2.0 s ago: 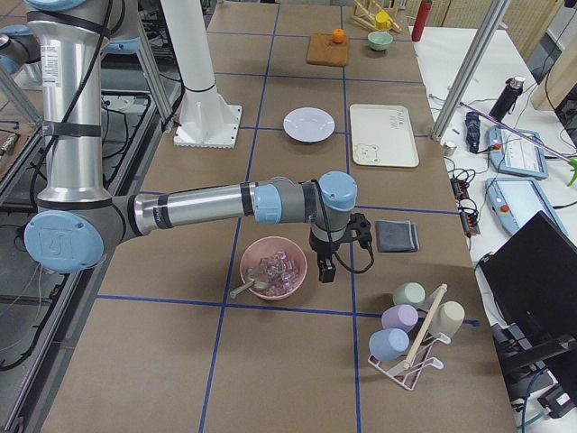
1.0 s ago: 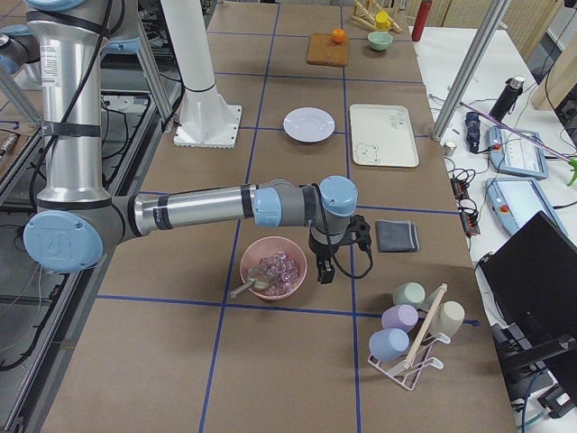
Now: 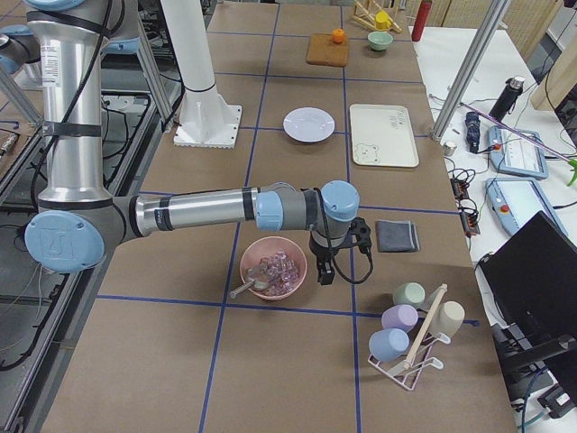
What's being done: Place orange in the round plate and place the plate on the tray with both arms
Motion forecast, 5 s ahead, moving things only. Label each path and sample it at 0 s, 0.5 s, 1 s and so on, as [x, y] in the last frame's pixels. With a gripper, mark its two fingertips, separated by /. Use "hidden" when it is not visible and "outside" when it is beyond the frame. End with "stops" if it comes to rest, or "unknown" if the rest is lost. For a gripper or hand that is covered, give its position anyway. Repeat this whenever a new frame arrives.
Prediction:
orange: [338, 36] [338, 36] [338, 36] [338, 36] [338, 36] [338, 36] [338, 36] [339, 37] [341, 39] [336, 54] [322, 85]
robot's left gripper: outside/[315, 0] outside/[317, 6] [322, 12]/[320, 19] [333, 19]/[331, 26] [340, 27]/[338, 36] [339, 31]/[337, 40] [338, 34]/[336, 43] [338, 36]/[336, 44] [341, 37]/[341, 44] [333, 52]/[335, 58] [311, 84]/[315, 93]
robot's right gripper: [315, 250]/[321, 280] [317, 246]/[323, 275] [316, 237]/[322, 267] [315, 227]/[323, 255] stops

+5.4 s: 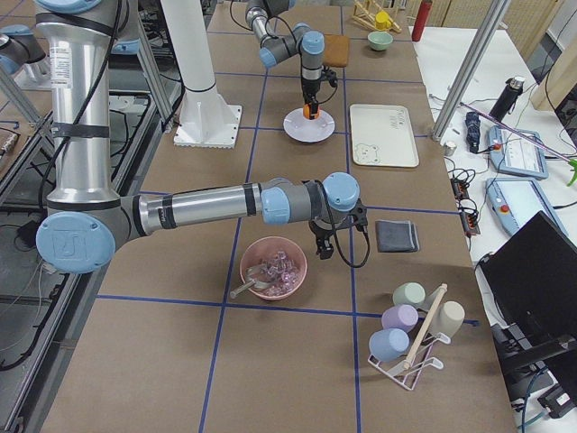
orange: [310, 112] [309, 118] [308, 125] stops
robot's left gripper: [307, 111]/[311, 120] [306, 120]/[309, 130] [306, 118]/[310, 130] [311, 97]/[315, 106] [318, 72]/[320, 80] [322, 59]/[324, 67] [322, 58]/[325, 66] stops
robot's right gripper: [312, 224]/[319, 252] [312, 224]/[320, 251] [314, 219]/[321, 246] [321, 184]/[324, 210] [312, 145]/[310, 167] [308, 128]/[303, 148] [309, 125]/[303, 145] [309, 123]/[303, 143] stops

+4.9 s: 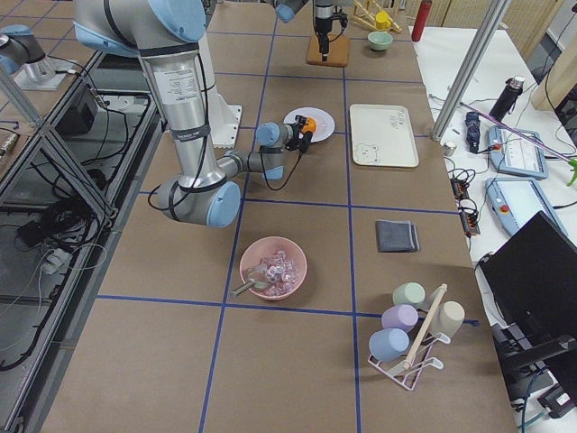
orange: [307, 126] [309, 123] [311, 120] [323, 112] [341, 112] [365, 117] [382, 121] [385, 123] [387, 125] stops
round white plate: [308, 124] [310, 121] [312, 119] [320, 113] [336, 113] [358, 117] [375, 121] [377, 123] [380, 126] stops
robot's right gripper: [307, 125]/[301, 142] [305, 129]/[303, 137] [305, 129]/[304, 130] [311, 120]/[310, 121] [324, 118]/[323, 118] [344, 124]/[344, 125] [364, 124]/[363, 125] [368, 128]/[367, 128] [368, 122]/[363, 129] [347, 111]/[337, 128] [337, 117]/[329, 138]

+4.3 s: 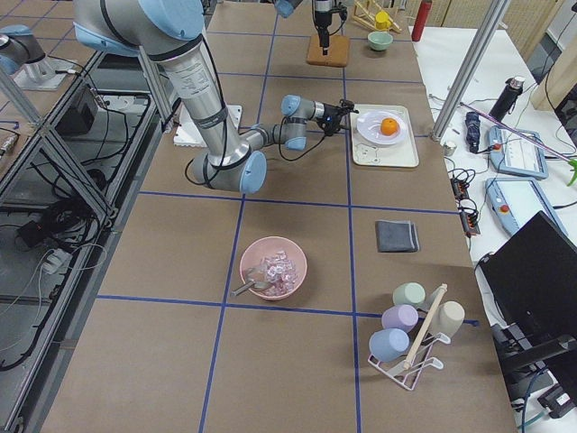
robot's left gripper: [322, 48]/[325, 56] [322, 48]/[325, 56] [323, 46]/[325, 54] [328, 30]/[326, 39] [333, 5]/[328, 15] outside/[327, 4] outside/[325, 1] outside/[325, 3] outside/[328, 2] stops
robot's right gripper: [357, 114]/[349, 128] [337, 111]/[329, 131] [346, 131]/[340, 153] [355, 162]/[355, 187] [342, 214]/[347, 241] [336, 251]/[344, 280] [339, 262]/[348, 292] [341, 263]/[352, 293] [340, 254]/[352, 283] stops

